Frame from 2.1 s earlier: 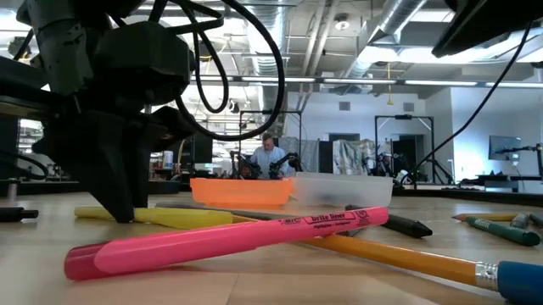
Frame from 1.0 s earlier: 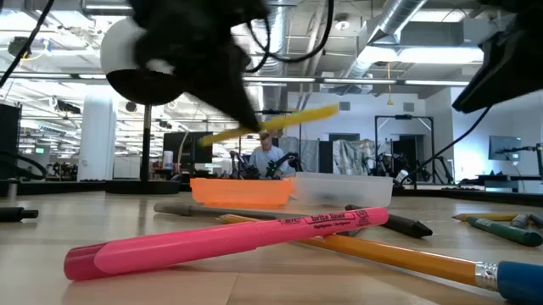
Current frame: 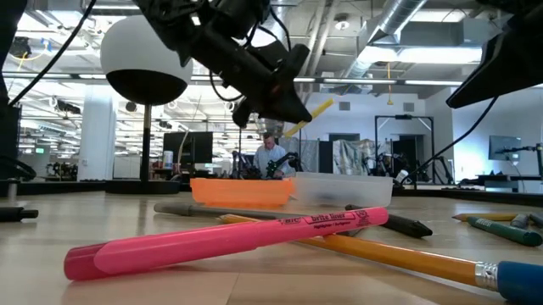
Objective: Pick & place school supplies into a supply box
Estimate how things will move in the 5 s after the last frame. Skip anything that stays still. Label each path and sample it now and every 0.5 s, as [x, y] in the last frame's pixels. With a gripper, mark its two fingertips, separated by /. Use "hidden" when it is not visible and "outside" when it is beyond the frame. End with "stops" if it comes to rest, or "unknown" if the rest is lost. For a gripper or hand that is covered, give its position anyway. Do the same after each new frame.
yellow highlighter: [309, 118] [328, 159] hidden hidden hidden hidden hidden hidden hidden hidden hidden
yellow pencil: [499, 218] [499, 218] [499, 218] [499, 218] [499, 218] [499, 218] [491, 214] [487, 211] [475, 178] [377, 127] [338, 148]
robot's left gripper: [307, 120]/[309, 119] [324, 164]/[325, 164] [320, 169]/[327, 166] [328, 138]/[337, 131] [272, 113]/[275, 114] [232, 111]/[233, 117] [206, 108]/[206, 116] [172, 89]/[173, 99] [161, 80]/[161, 89] [153, 76]/[153, 83] [136, 69]/[133, 75]
robot's right gripper: [450, 105]/[447, 104] [440, 103]/[438, 102] [441, 109]/[440, 107] [486, 156]/[477, 151] outside/[529, 199] outside outside [528, 222]/[528, 222] [480, 177]/[480, 177] [361, 116]/[361, 116] [335, 152]/[335, 152]

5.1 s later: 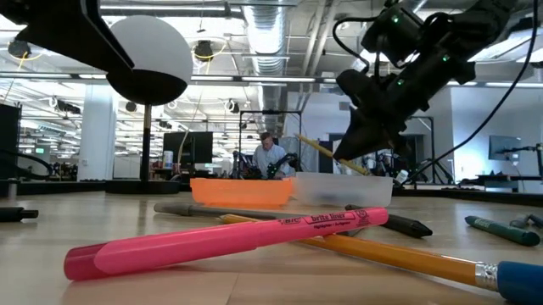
thin black pen: [15, 214] [15, 214] [15, 214] [15, 214] [15, 214] [18, 212] [21, 208] [21, 208] [21, 208] [32, 206] [43, 203]
robot's left gripper: [134, 69]/[131, 75] [134, 68]/[131, 75] [80, 104]/[62, 110] outside outside outside outside outside outside outside outside
robot's right gripper: [335, 155]/[336, 156] [333, 149]/[337, 154] [347, 97]/[347, 102] [379, 85]/[375, 87] [394, 82]/[389, 83] [394, 75]/[389, 77] [394, 74]/[389, 77] [394, 75]/[389, 77] [396, 79]/[391, 81] stops

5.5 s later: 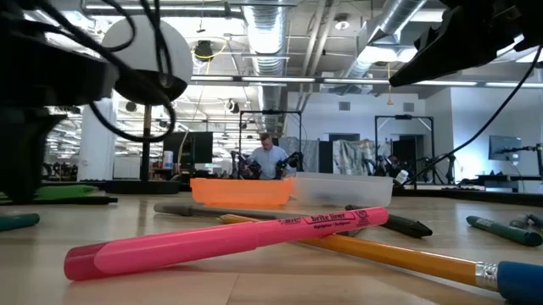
green highlighter: [39, 193] [90, 169] [232, 113] [307, 122] [325, 147] hidden hidden hidden hidden hidden hidden
dark green crayon: [503, 230] [503, 230] [503, 230] [503, 230] [503, 230] [503, 230] [503, 230] [503, 230] [503, 230] [503, 230] [489, 229]
robot's left gripper: [29, 200]/[27, 201] [106, 168]/[104, 169] [252, 112]/[252, 113] [320, 109]/[321, 109] [332, 147]/[333, 146] [325, 161]/[330, 158] [328, 130]/[334, 122] [262, 91]/[261, 93] [223, 92]/[223, 101] [196, 117]/[197, 127] [196, 113]/[197, 124]
robot's right gripper: [397, 80]/[392, 82] [397, 82]/[392, 84] [402, 91]/[397, 93] [404, 95]/[399, 96] [407, 104]/[403, 104] [408, 105]/[404, 105] [414, 116]/[409, 116] [479, 154]/[468, 156] outside outside outside

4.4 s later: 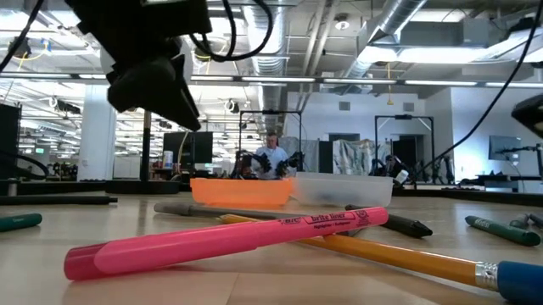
teal marker: hidden hidden hidden hidden hidden [517, 164] [429, 135] [361, 134] [337, 159] [334, 170] hidden
dark green crayon: [503, 230] [503, 230] [431, 221] [425, 221] stops
gray pen: [520, 222] [520, 222] [487, 218] [460, 217] stops
robot's left gripper: [198, 118]/[198, 128] [196, 114]/[196, 125] [196, 113]/[197, 124] [196, 113]/[197, 124] [187, 125]/[188, 136] [186, 125]/[188, 136] [187, 124]/[188, 136] [187, 124]/[188, 136] stops
robot's right gripper: outside outside outside outside outside outside [408, 123]/[406, 121] [354, 126]/[351, 123] [334, 163]/[331, 160] [338, 169]/[333, 164] [340, 172]/[333, 166]

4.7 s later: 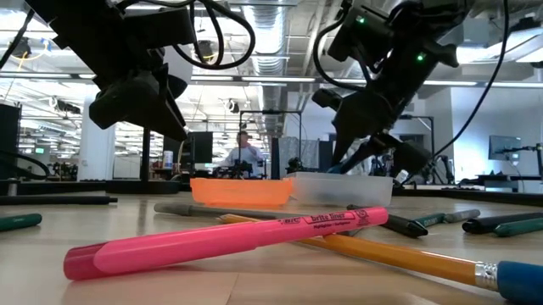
thin black pen: [54, 200] [54, 200] [54, 200] [54, 200] [54, 200] [53, 200] [52, 200] [52, 200] [52, 200] [90, 172] [140, 139]
robot's left gripper: [184, 127]/[185, 138] [184, 127]/[185, 138] [181, 131]/[181, 142] [127, 159]/[114, 171] [97, 151]/[85, 162] [67, 184]/[55, 197] [66, 186]/[55, 194] [55, 208]/[45, 213] [47, 212]/[44, 213] [89, 191]/[85, 192] [167, 122]/[166, 123]
robot's right gripper: [340, 171]/[334, 166] [341, 172]/[332, 165] [341, 151]/[333, 143] [374, 75]/[367, 70] [412, 103]/[402, 98] [456, 36]/[443, 33] [474, 19]/[460, 16] [474, 19]/[459, 16] [468, 23]/[454, 20] [461, 30]/[448, 27] [460, 33]/[447, 30]

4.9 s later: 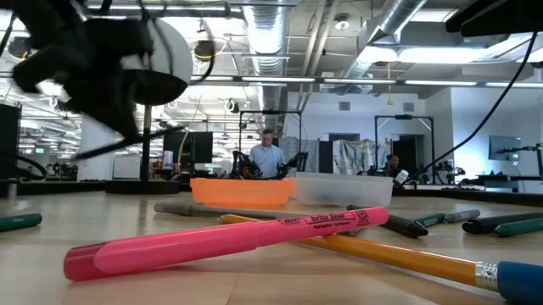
thin black pen: [128, 143] [188, 125] [248, 106] [286, 131] [325, 155] hidden hidden hidden hidden hidden hidden
robot's left gripper: [144, 142]/[143, 142] [221, 86]/[221, 86] [254, 105]/[254, 106] [319, 121]/[320, 121] [340, 164]/[342, 163] [330, 168]/[333, 167] [326, 173]/[337, 170] [330, 142]/[336, 144] [262, 129]/[259, 147] [175, 50]/[181, 65] [165, 47]/[172, 61]
robot's right gripper: [462, 32]/[449, 29] [460, 34]/[447, 31] [460, 34]/[447, 31] [460, 36]/[447, 32] [462, 41]/[449, 37] [463, 52]/[451, 48] [463, 53]/[451, 49] [482, 83]/[466, 83] [498, 121]/[479, 121] [522, 158]/[497, 158] [508, 200]/[490, 197]

